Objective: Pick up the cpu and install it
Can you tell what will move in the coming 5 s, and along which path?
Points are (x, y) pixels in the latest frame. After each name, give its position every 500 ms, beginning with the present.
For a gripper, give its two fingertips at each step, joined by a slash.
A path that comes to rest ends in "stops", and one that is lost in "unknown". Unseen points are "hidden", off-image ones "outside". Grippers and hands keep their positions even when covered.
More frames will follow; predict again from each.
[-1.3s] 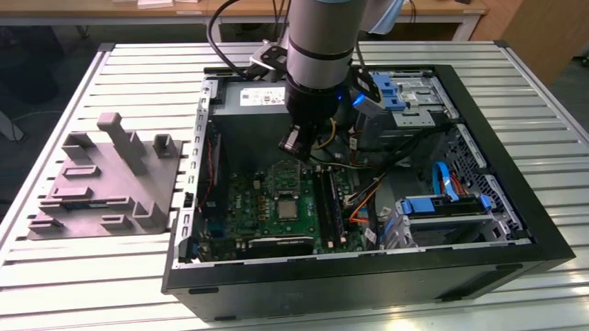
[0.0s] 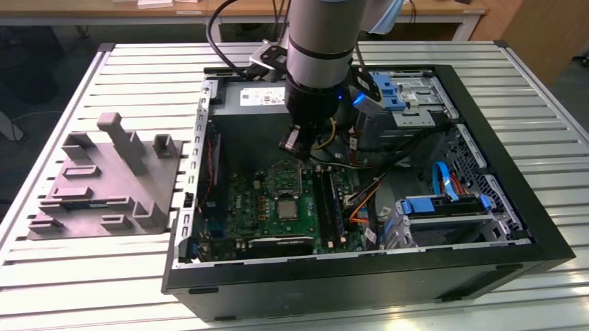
gripper: (304, 159)/(304, 159) (304, 160)/(304, 160) (304, 162)/(304, 162) (304, 164)/(304, 165) (305, 166)/(305, 166) (305, 167)/(305, 168) (305, 169)/(305, 169) (305, 171)/(305, 171) (305, 173)/(305, 173) stops

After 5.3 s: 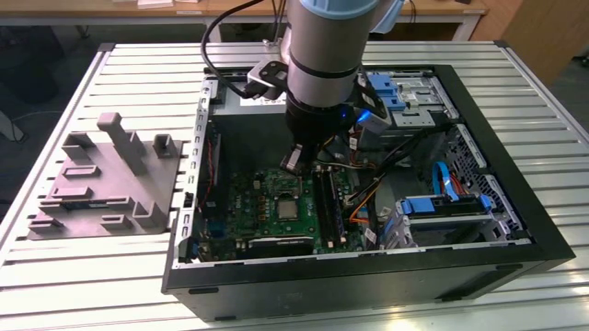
metal CPU socket load plate: (286, 188) (286, 188) (287, 196) (287, 210) stops

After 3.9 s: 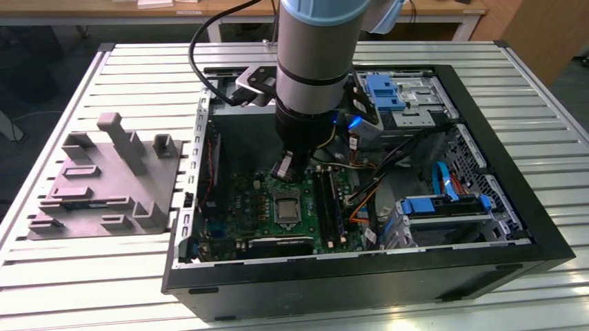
gripper: (298, 182)/(298, 182) (303, 182)/(303, 182) (312, 181)/(312, 181) (316, 175)/(316, 175) (317, 170)/(316, 171) (316, 166)/(316, 166) (315, 165)/(314, 165) (313, 165)/(312, 165) (311, 165)/(311, 166) (311, 168)/(311, 169) (310, 173)/(310, 173)

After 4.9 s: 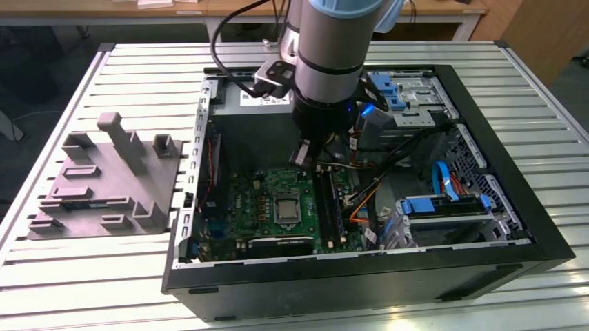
gripper: (310, 172)/(310, 172) (310, 174)/(310, 174) (309, 175)/(309, 175) (309, 175)/(309, 175) (309, 175)/(309, 175) (309, 175)/(309, 176) (309, 176)/(309, 176) (309, 179)/(309, 179) (310, 182)/(309, 183) stops

